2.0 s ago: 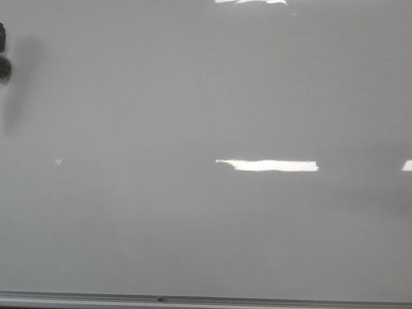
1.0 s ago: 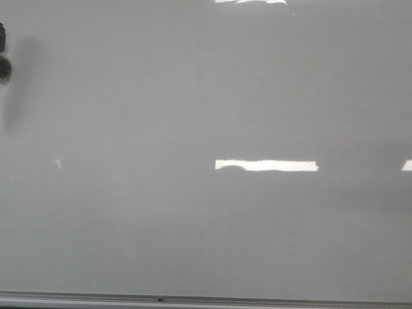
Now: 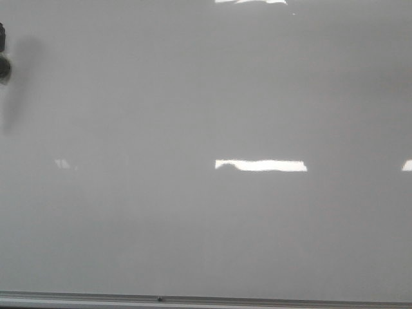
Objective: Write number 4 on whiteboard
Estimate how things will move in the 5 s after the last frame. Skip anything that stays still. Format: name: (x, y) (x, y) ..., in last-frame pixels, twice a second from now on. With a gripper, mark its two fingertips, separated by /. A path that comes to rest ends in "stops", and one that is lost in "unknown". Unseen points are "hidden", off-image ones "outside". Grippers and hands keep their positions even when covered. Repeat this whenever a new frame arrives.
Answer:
black-and-white marker with taped magnet: (3, 63) (3, 63) (3, 63) (3, 63) (3, 63) (3, 63) (2, 62) (1, 61) hidden (102, 16) (182, 33)
left gripper: outside outside outside outside outside (3, 93)/(0, 96) (6, 92)/(0, 92) (6, 79)/(0, 76) outside (68, 51)/(81, 34) (131, 82)/(148, 62)

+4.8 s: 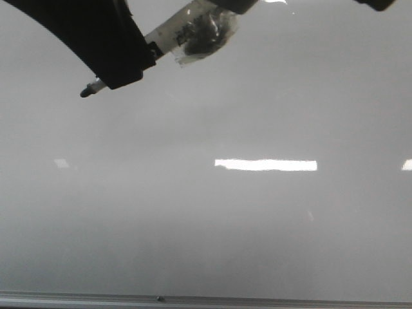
black-and-white marker with taped magnet: (180, 33) (186, 33) (191, 33) (247, 9) hidden hidden hidden hidden (343, 47) (367, 57) (359, 31)
left gripper: (129, 81)/(145, 62) (133, 82)/(151, 63) (138, 83)/(156, 64) outside outside outside outside outside outside outside outside
right gripper: (380, 8)/(341, 0) (326, 21)/(294, 7) (273, 34)/(248, 15) outside outside outside outside (361, 29)/(352, 23) (353, 62)/(347, 49) (382, 75)/(374, 61) (373, 51)/(365, 38)

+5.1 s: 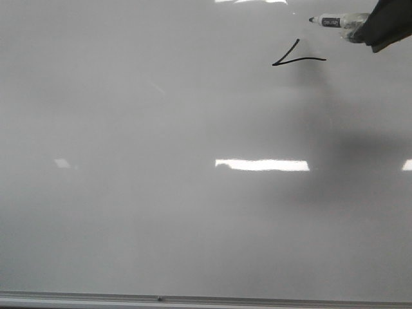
black-and-white marker with taped magnet: (356, 24) (345, 68) (340, 63) (336, 53) (332, 56) (313, 56) (264, 51) hidden hidden hidden (6, 52)
left gripper: outside outside outside (188, 96)/(212, 61) (276, 112)/(302, 79) (255, 91)/(277, 65) (212, 84)/(230, 61) outside outside outside (18, 54)/(8, 71)
right gripper: (370, 44)/(362, 31) (365, 91)/(357, 75) (388, 88)/(377, 59) (404, 80)/(392, 39) (403, 84)/(391, 39) (400, 86)/(389, 38) (389, 87)/(382, 35) (405, 89)/(393, 40) (410, 94)/(397, 44) (411, 95)/(398, 45) (411, 97)/(398, 46)

